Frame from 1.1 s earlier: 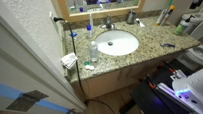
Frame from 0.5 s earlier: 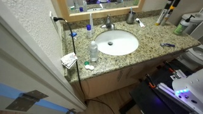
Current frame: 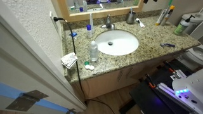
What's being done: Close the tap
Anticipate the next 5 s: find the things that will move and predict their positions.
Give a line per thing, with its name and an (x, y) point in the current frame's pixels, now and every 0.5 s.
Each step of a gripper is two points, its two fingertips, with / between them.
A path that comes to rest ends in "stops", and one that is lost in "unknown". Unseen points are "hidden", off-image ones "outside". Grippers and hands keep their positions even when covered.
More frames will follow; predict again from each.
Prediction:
gripper: (154, 1)/(146, 3) (139, 8)/(130, 9) (133, 5)/(123, 6) (123, 20)/(114, 20) (117, 16)/(108, 16) (114, 16)/(105, 16) (111, 17)/(104, 16) (111, 15)/(108, 15) (113, 18)/(108, 17) (111, 19)/(108, 19) (111, 19)/(108, 19)

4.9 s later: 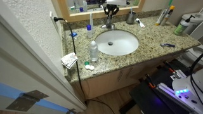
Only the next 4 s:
gripper: (111, 19)/(108, 19) (117, 23)/(114, 24) (127, 28)/(125, 28) (132, 17)/(124, 18) (125, 15)/(116, 14) (119, 17)/(110, 16) (122, 16)/(113, 15) (123, 17)/(114, 17) (123, 19)/(114, 19)

